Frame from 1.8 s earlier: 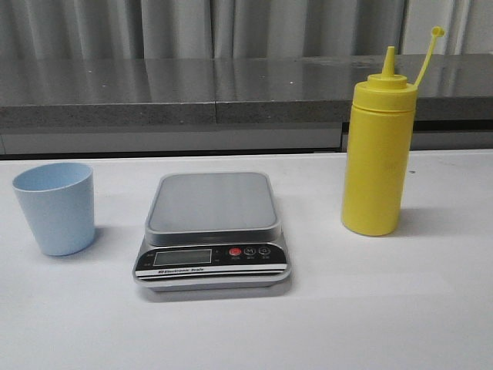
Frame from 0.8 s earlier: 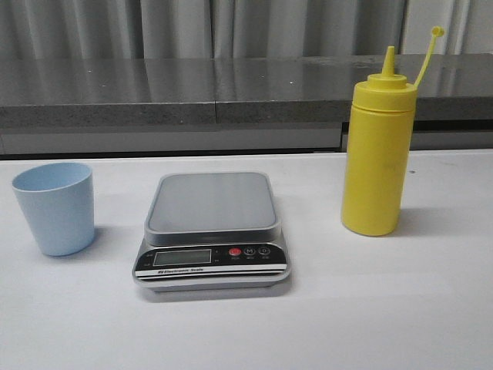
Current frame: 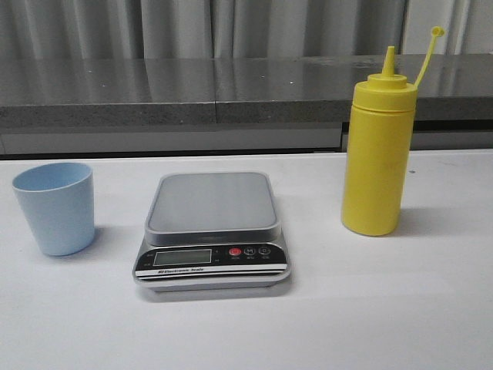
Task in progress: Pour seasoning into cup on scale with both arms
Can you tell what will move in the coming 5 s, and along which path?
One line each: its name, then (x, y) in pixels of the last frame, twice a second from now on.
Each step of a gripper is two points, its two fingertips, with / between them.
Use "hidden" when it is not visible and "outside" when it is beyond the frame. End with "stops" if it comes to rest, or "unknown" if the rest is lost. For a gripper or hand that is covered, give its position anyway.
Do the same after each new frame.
light blue cup: (56, 209) (56, 209) (56, 209) (56, 209) (56, 209) (56, 209) (62, 203) (77, 153) (153, 103) (182, 142) (194, 162)
robot's left gripper: outside outside outside outside outside/(38, 160) (7, 200)/(44, 192) (23, 196)/(29, 195) (35, 142)/(38, 142) (121, 86)/(123, 86) (168, 132)/(170, 132) (162, 134)/(182, 133)

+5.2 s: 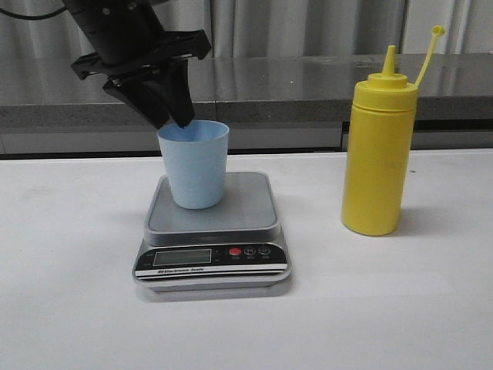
robot's left gripper: (165, 117)/(186, 115) (164, 69)/(165, 69) (79, 10)/(79, 10) outside outside outside stops
robot's right gripper: outside outside outside outside outside outside outside outside (462, 96)/outside (402, 136)/(464, 132) (381, 169)/(438, 163)

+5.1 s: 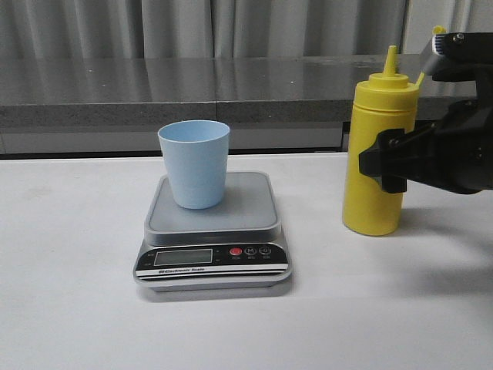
yellow squeeze bottle: (379, 150) (379, 150) (380, 150) (382, 149) (359, 142) (358, 113) (329, 112) (334, 99) (334, 92) (307, 67) (304, 61)
robot's right gripper: (376, 166)/(433, 161) (354, 155)/(407, 152) (349, 147)/(398, 145) (352, 147)/(395, 146) (329, 146)/(367, 134) (331, 124)/(359, 101) (310, 135)/(321, 97) (318, 118)/(322, 78) (322, 114)/(314, 72) (296, 87)/(273, 48) (297, 85)/(272, 47)

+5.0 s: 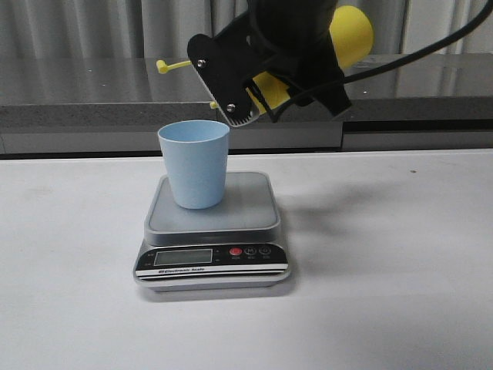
yellow squeeze bottle: (304, 61) (307, 55) (361, 46) (374, 60) (371, 83) (361, 94) (360, 107) (361, 132) (361, 138) stops
robot's right gripper: (297, 85)/(272, 47) (288, 70)/(304, 26) (323, 40)/(364, 20) (336, 44)/(375, 42) (338, 88)/(372, 90) (335, 92)/(368, 91) (330, 108)/(363, 103) (333, 131)/(366, 128) (333, 135)/(366, 132) (341, 131)/(383, 128) (387, 114)/(434, 115)

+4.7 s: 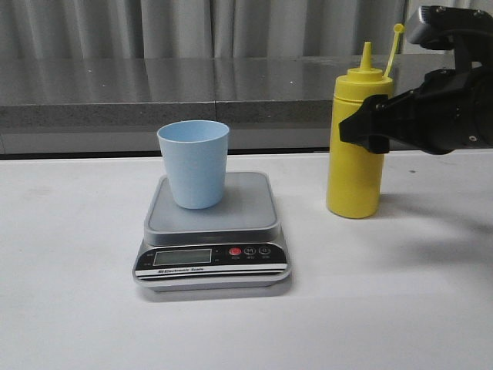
robot's right gripper: (352, 131)/(396, 129) (435, 104)/(466, 108) outside outside outside outside outside outside outside stops

